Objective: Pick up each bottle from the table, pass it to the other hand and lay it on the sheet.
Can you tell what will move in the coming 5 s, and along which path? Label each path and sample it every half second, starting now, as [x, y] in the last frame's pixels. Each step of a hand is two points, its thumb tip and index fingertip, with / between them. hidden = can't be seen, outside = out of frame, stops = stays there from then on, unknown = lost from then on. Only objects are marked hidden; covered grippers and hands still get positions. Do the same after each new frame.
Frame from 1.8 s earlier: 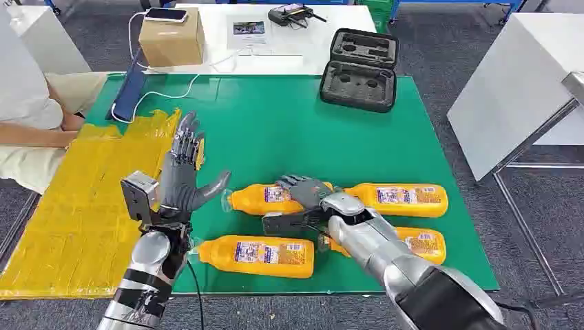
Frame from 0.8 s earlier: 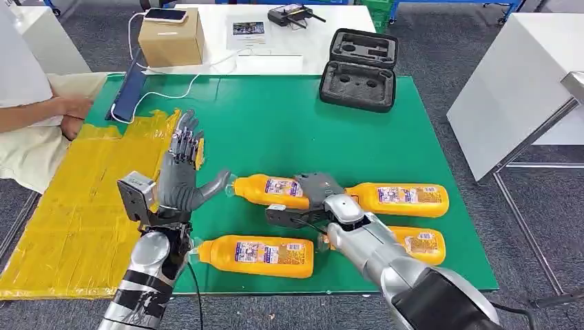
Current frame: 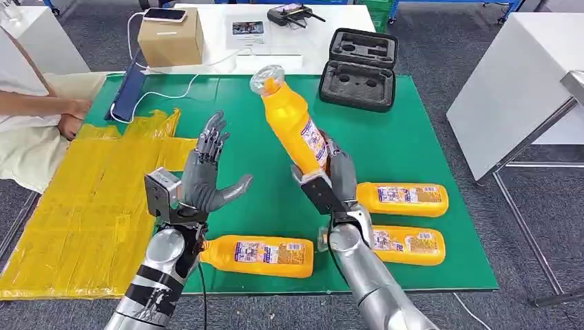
orange detergent bottle: [296, 128] [272, 137] [243, 153] [231, 163] [214, 158] [183, 146] [153, 134] [121, 150] [124, 162] [130, 177] [130, 196]
left robot hand: [250, 177]/[221, 112] [253, 178]/[224, 111] [252, 173]/[221, 107] [250, 170]/[224, 115] [234, 163]/[206, 117] [208, 152]/[172, 111] [182, 140]/[137, 104] [160, 158]/[153, 112] [158, 172]/[159, 129] [159, 186]/[164, 146] [157, 202]/[163, 161]
right robot hand: [294, 168]/[319, 133] [275, 178]/[299, 143] [249, 193]/[271, 154] [236, 203]/[256, 161] [239, 202]/[266, 154] [247, 199]/[284, 139] [255, 196]/[303, 125] [271, 191]/[344, 117] [264, 193]/[338, 113] [250, 196]/[318, 113] [241, 200]/[300, 116]

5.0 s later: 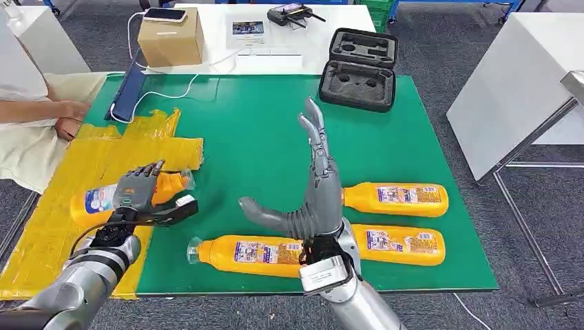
orange detergent bottle: [130, 196] [130, 197] [130, 197] [130, 197] [130, 197] [130, 197] [130, 197] [132, 187] [141, 136] [150, 85] [164, 73]
orange detergent bottle: [255, 255] [255, 255] [255, 255] [255, 255] [255, 255] [255, 254] [256, 249] [259, 243] [260, 234] [260, 225] [261, 223]
left robot hand: [157, 202]/[163, 161] [157, 202]/[162, 161] [151, 181]/[129, 141] [145, 160]/[96, 120] [144, 144]/[73, 105] [157, 146]/[88, 108] [160, 148]/[92, 112] [155, 151]/[88, 117] [153, 155]/[85, 121] [150, 159]/[82, 126] [154, 157]/[88, 125]
right robot hand: [241, 200]/[300, 116] [238, 198]/[297, 114] [231, 218]/[257, 146] [224, 239]/[217, 178] [221, 258]/[187, 208] [236, 267]/[195, 227] [248, 262]/[207, 224] [254, 256]/[214, 217] [263, 248]/[226, 208] [271, 240]/[238, 200] [274, 237]/[250, 197]
human hand on the left: [87, 104]/[89, 112] [87, 104]/[89, 112] [86, 104]/[89, 112] [86, 104]/[89, 112] [86, 104]/[89, 112] [86, 104]/[89, 112] [86, 103]/[89, 112] [93, 100]/[99, 109] [116, 96]/[134, 107] [139, 92]/[169, 105] [139, 76]/[159, 81]

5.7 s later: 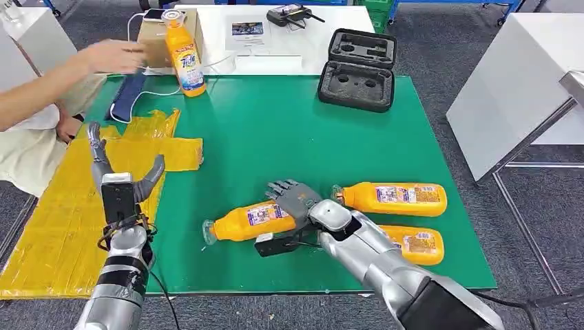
orange detergent bottle: [262, 219] [261, 219] [260, 219] [271, 195] [282, 171] [293, 148] [269, 161] [245, 175] [252, 173] [258, 170] [299, 154]
left robot hand: [161, 156]/[96, 123] [174, 152]/[113, 116] [179, 154]/[120, 119] [205, 172]/[158, 122] [231, 190]/[197, 126] [257, 208]/[236, 129] [253, 194]/[225, 117] [248, 180]/[214, 105] [252, 184]/[219, 117] [255, 189]/[224, 130] [251, 197]/[229, 139]
right robot hand: [278, 234]/[266, 193] [281, 232]/[269, 198] [281, 232]/[270, 198] [285, 216]/[284, 180] [288, 200]/[299, 161] [292, 184]/[313, 143] [264, 199]/[289, 159] [235, 214]/[265, 175] [248, 210]/[271, 168] [261, 207]/[278, 161] [294, 187]/[320, 145]
human hand on the left: [139, 54]/[146, 46] [84, 109]/[87, 117] stops

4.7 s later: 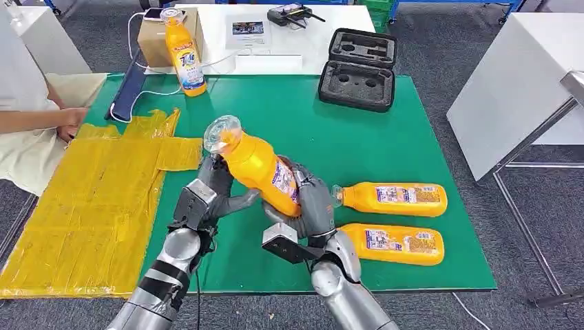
orange detergent bottle: [260, 170] [326, 143] [293, 158] [252, 171] [236, 175] [221, 178] [221, 179] [222, 179] [208, 168] [187, 161] [165, 168]
left robot hand: [256, 191]/[226, 135] [248, 201]/[231, 141] [248, 201]/[233, 141] [250, 195]/[230, 139] [250, 196]/[234, 137] [250, 198]/[237, 136] [250, 196]/[237, 143] [249, 193]/[236, 150] [231, 185]/[217, 142] [202, 185]/[198, 136] [176, 188]/[184, 145]
right robot hand: [266, 205]/[281, 158] [313, 175]/[347, 136] [288, 191]/[312, 150] [255, 209]/[272, 162] [245, 214]/[258, 165] [235, 219]/[244, 167] [232, 220]/[245, 167] [230, 222]/[246, 168] [241, 224]/[267, 160] [260, 214]/[305, 144] [276, 207]/[331, 136]

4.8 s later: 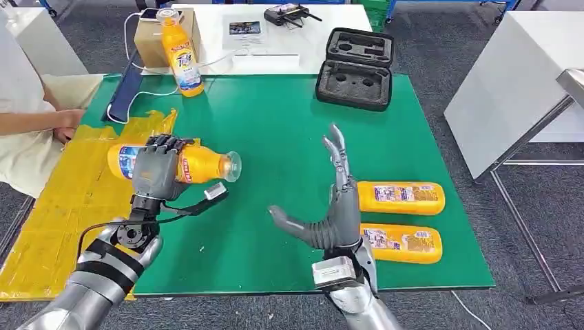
orange detergent bottle: [172, 163] [156, 174] [140, 185] [135, 191] [136, 192] [137, 194] [155, 126] [181, 80] stops
orange detergent bottle: [384, 244] [384, 244] [384, 244] [384, 244] [384, 244] [384, 244] [384, 244] [386, 242] [394, 236] stops
left robot hand: [182, 185]/[192, 141] [167, 193]/[172, 151] [152, 202]/[152, 160] [153, 201]/[142, 159] [165, 194]/[139, 151] [176, 187]/[136, 142] [164, 199]/[112, 148] [182, 221]/[150, 153] [196, 224]/[168, 152] [200, 222]/[173, 151] [202, 220]/[175, 150]
right robot hand: [270, 209]/[324, 138] [284, 205]/[341, 133] [298, 202]/[358, 129] [302, 201]/[364, 129] [300, 201]/[362, 131] [298, 201]/[360, 133] [291, 216]/[302, 155] [340, 256]/[330, 201] [378, 256]/[366, 207] [396, 256]/[382, 208] [416, 259]/[403, 211]
human hand on the left: [82, 111]/[84, 118] [83, 112]/[84, 118] [83, 112]/[85, 118] [89, 127]/[91, 135] [98, 151]/[101, 163] [107, 175]/[111, 191] [133, 124]/[152, 148] [178, 92]/[196, 99] [68, 56]/[77, 64] [71, 90]/[74, 99] [79, 123]/[81, 131]

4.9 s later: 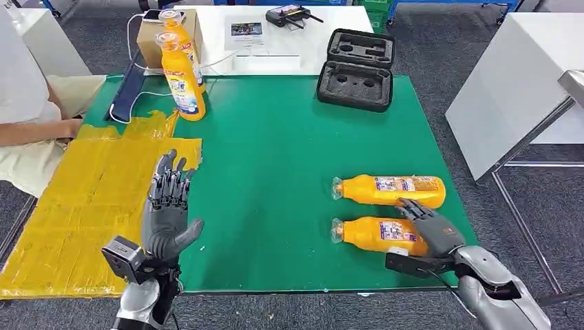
orange detergent bottle: [397, 236] [404, 243] [407, 252] [406, 252] [334, 221] [317, 183] [277, 179] [245, 179] [231, 182] [226, 177] [222, 174]
left robot hand: [202, 221]/[174, 150] [202, 217]/[176, 149] [204, 215]/[179, 148] [204, 215]/[179, 148] [206, 214]/[182, 149] [208, 214]/[182, 149] [235, 209]/[208, 154] [256, 207]/[225, 163] [261, 206]/[224, 169] [251, 201]/[215, 164] [244, 196]/[208, 160]
right robot hand: [410, 257]/[396, 208] [442, 265]/[430, 222] [449, 268]/[439, 229] [447, 268]/[438, 228] [372, 241]/[365, 199] [348, 217]/[354, 170] [296, 219]/[308, 174] [257, 226]/[274, 180] [245, 235]/[264, 183] [245, 231]/[263, 172] [245, 228]/[263, 163]
human hand on the left: [80, 120]/[82, 129] [73, 135]/[78, 142] stops
human hand on the right: [77, 130]/[68, 142] [80, 123]/[74, 134] stops

